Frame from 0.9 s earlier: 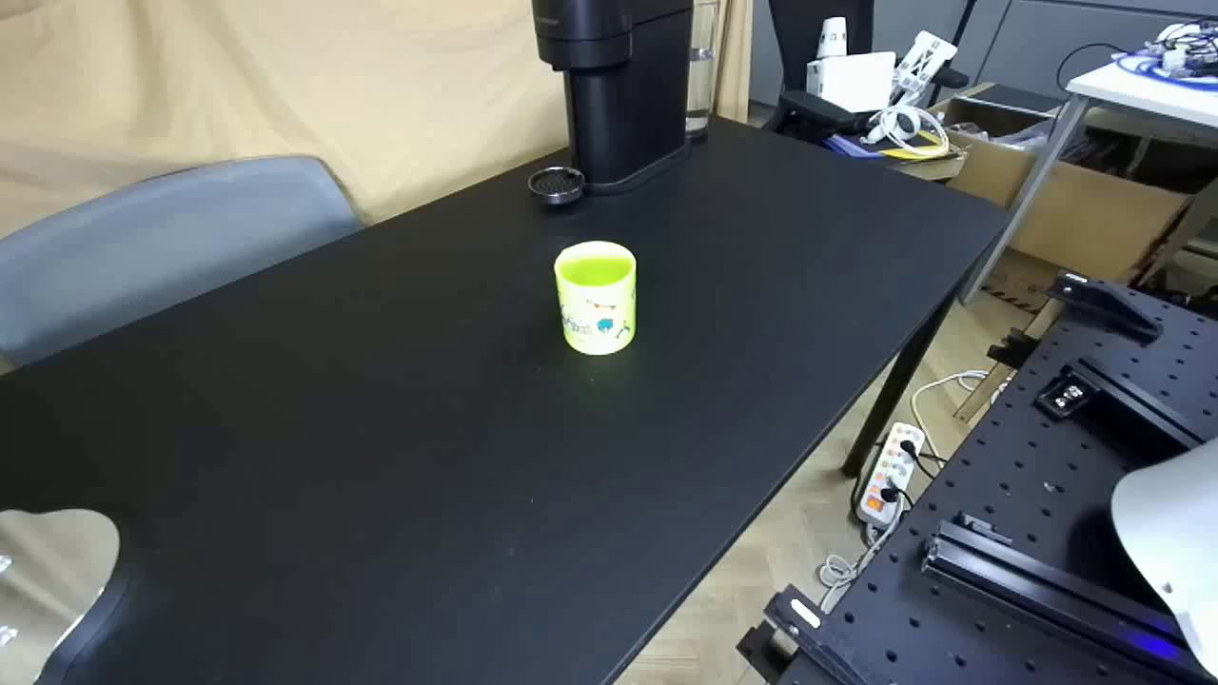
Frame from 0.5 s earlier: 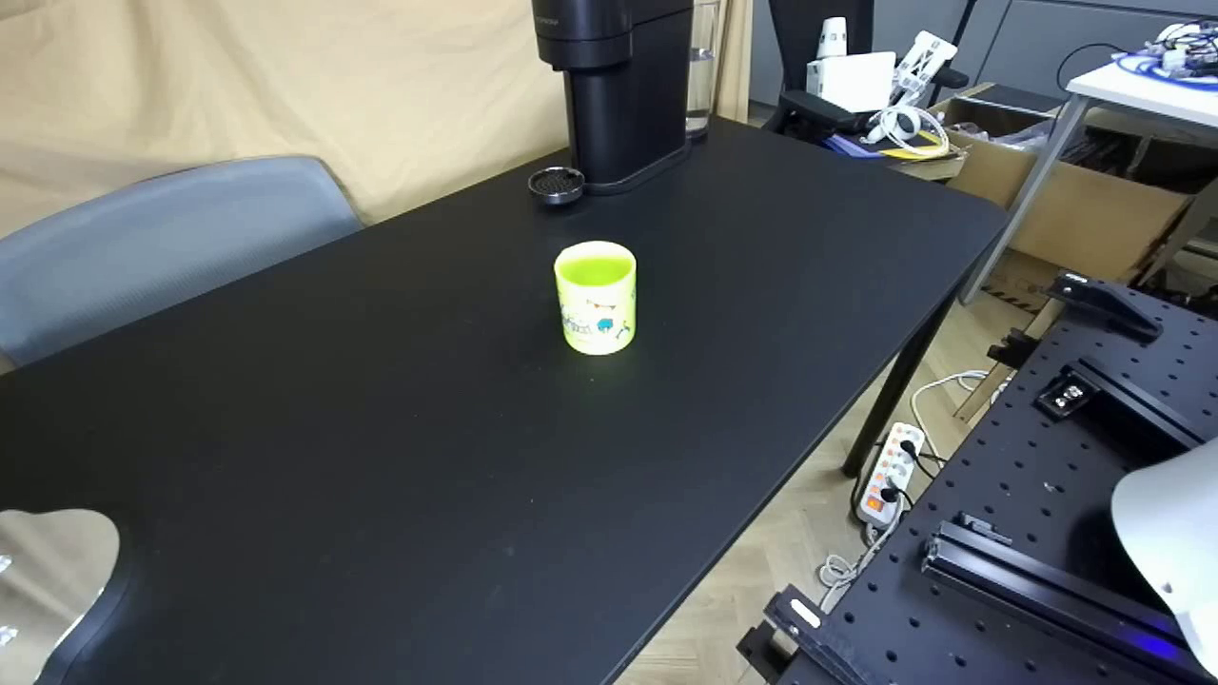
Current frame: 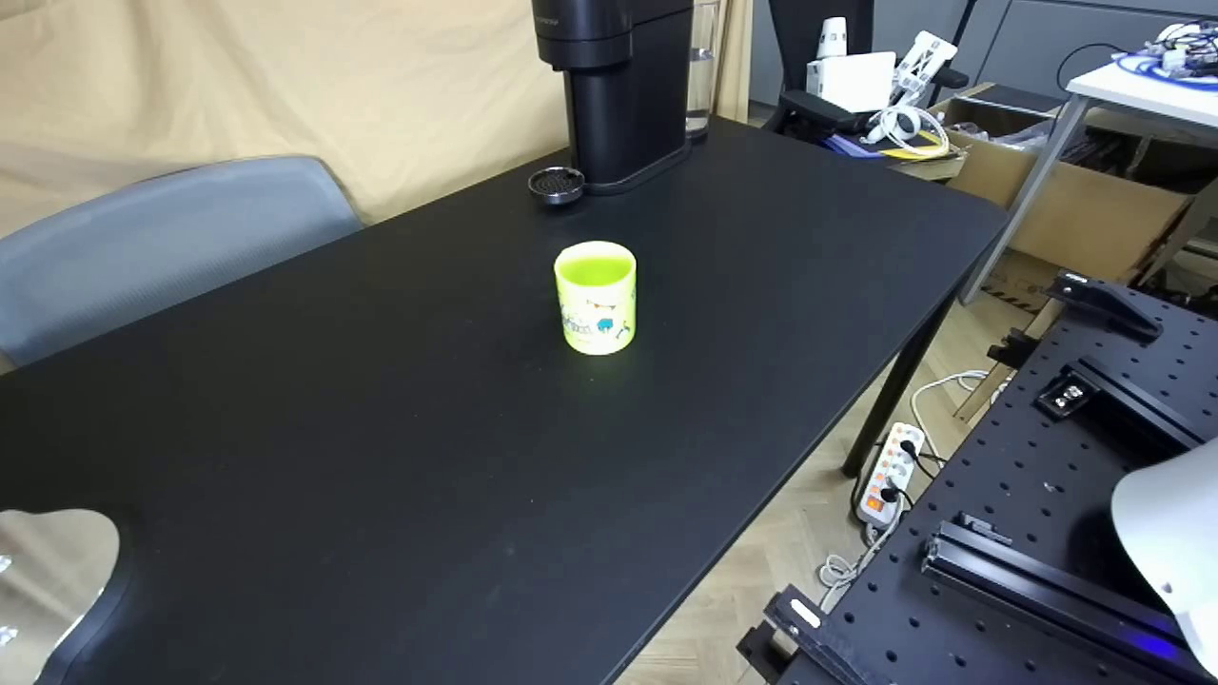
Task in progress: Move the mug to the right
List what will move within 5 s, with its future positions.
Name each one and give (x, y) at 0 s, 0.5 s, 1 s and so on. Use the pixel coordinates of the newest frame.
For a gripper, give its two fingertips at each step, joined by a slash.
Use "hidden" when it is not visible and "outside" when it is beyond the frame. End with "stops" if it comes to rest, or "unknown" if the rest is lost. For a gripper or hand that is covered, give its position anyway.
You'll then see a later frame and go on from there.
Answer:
lime green patterned mug: (596, 297) (596, 297) (596, 297) (596, 297) (596, 297) (596, 297) (596, 297) (593, 295) (579, 299) (601, 277) (651, 237)
black two-finger gripper: outside outside outside (630, 173)/(687, 145) (638, 190)/(693, 154) (626, 252)/(667, 212) (594, 270)/(630, 226) (584, 272)/(609, 242) (586, 272)/(601, 258) (620, 250)/(631, 243) (670, 213)/(681, 206)

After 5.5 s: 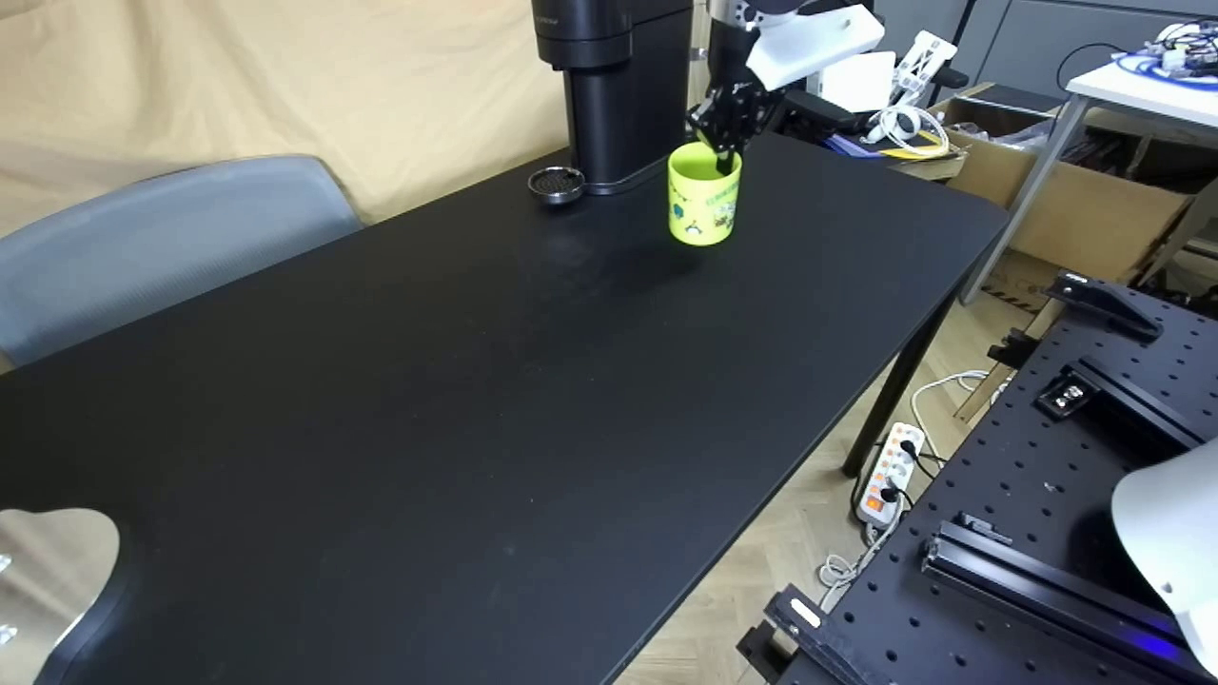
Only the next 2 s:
lime green patterned mug: (704, 194) (716, 208) (728, 221) stops
black two-finger gripper: (723, 173)/(735, 167) (734, 187)/(750, 183) (745, 200)/(766, 199) (729, 196)/(765, 191) (694, 179)/(753, 168)

